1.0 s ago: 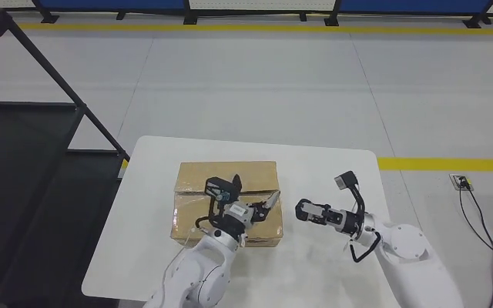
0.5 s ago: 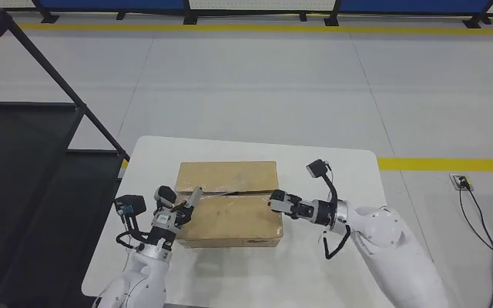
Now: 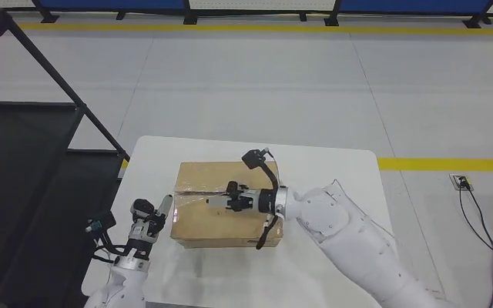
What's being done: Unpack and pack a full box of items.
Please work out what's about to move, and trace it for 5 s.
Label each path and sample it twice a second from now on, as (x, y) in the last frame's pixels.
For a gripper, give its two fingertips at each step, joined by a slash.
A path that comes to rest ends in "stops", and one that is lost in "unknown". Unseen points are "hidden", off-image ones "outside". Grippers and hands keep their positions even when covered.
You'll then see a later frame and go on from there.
robot's left gripper: (142, 202)/(172, 196) (139, 204)/(167, 200) (145, 201)/(173, 198) (144, 204)/(173, 201) (149, 202)/(179, 199) (149, 203)/(180, 200) (133, 211)/(162, 205) (126, 215)/(155, 209) (127, 222)/(154, 217) (129, 225)/(156, 221) (136, 221)/(164, 218)
robot's right gripper: (209, 201)/(230, 190) (199, 186)/(232, 174) (210, 182)/(239, 170) (210, 171)/(241, 167) (234, 175)/(259, 184) (242, 174)/(259, 191) (224, 176)/(243, 192) (203, 182)/(226, 194) (182, 181)/(208, 193) (168, 186)/(194, 198) (169, 192)/(195, 200)

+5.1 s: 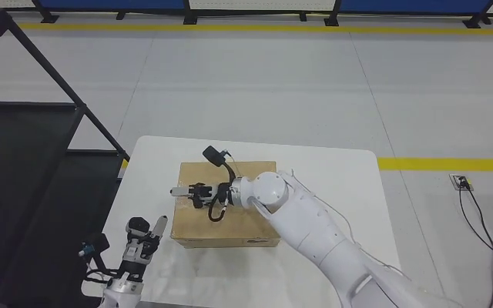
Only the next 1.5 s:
robot's left gripper: (137, 219)/(166, 217) (145, 214)/(175, 214) (149, 210)/(180, 211) (148, 209)/(180, 211)
robot's right gripper: (172, 191)/(198, 198) (198, 185)/(223, 194) (228, 179)/(252, 190) (248, 168)/(271, 184)

